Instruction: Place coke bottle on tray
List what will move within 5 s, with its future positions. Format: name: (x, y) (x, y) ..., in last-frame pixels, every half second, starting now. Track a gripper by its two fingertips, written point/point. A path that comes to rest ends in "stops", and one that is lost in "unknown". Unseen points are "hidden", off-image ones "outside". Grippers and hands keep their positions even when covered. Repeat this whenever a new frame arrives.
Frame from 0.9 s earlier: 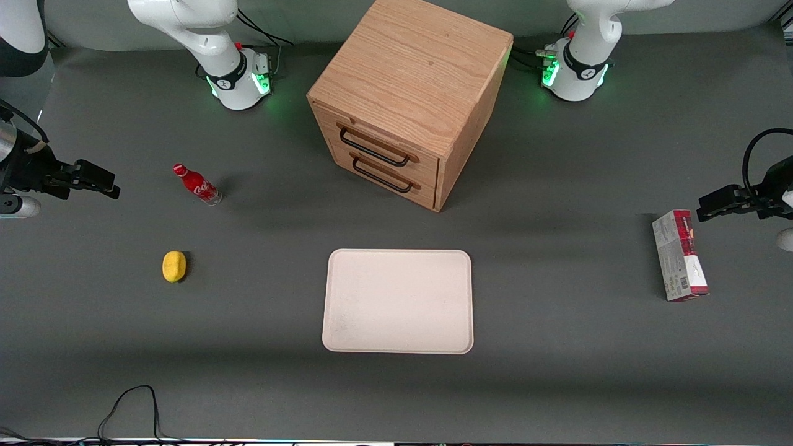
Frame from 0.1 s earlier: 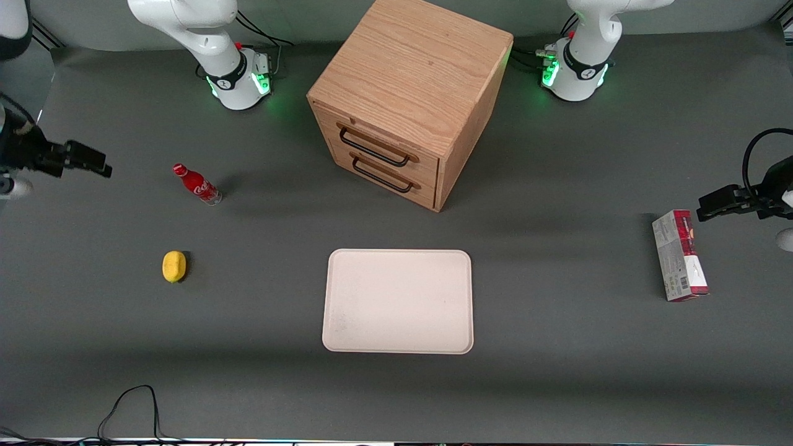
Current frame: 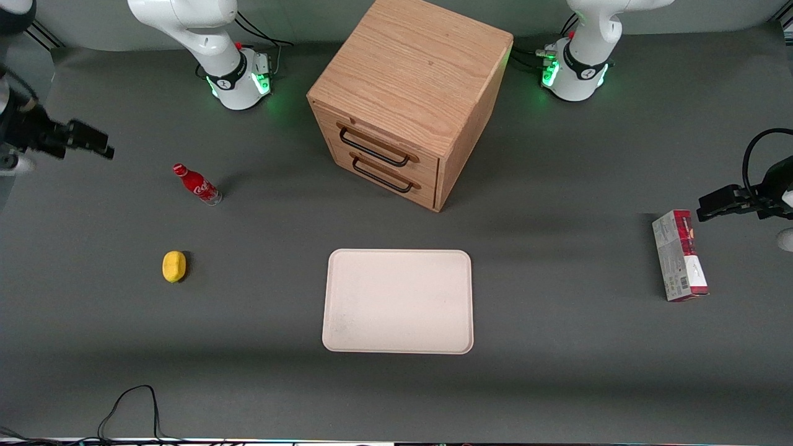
red coke bottle: (198, 185) (198, 185) (198, 185) (198, 185) (198, 185) (198, 185) (198, 185) (200, 185) (196, 184) (182, 188) (162, 198)
gripper: (67, 156)/(111, 156) (81, 113)/(125, 113) (94, 127)/(135, 126) (133, 155)/(170, 153) (154, 171)/(187, 170) (163, 177)/(195, 176) (165, 176)/(196, 174) (177, 175)/(195, 174) (182, 175)/(192, 174) (140, 162)/(152, 161) (51, 117)/(68, 116)

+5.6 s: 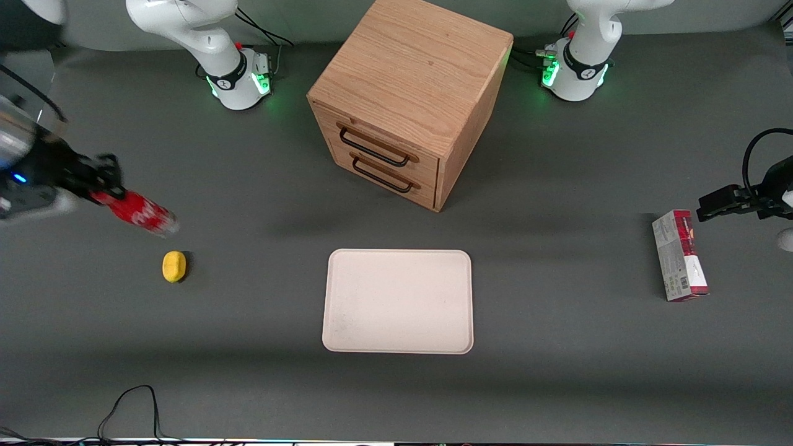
red coke bottle: (138, 211) (236, 251) (320, 263) (340, 299) (337, 313) stops
gripper: (104, 198)/(122, 194) (223, 243)/(240, 235) (305, 251)/(319, 242) (329, 302)/(340, 294) (329, 311)/(340, 304) (317, 321)/(348, 300) (280, 292)/(322, 266) (210, 229)/(261, 205) (93, 212)/(146, 200) (68, 206)/(118, 197) (64, 204)/(114, 197)

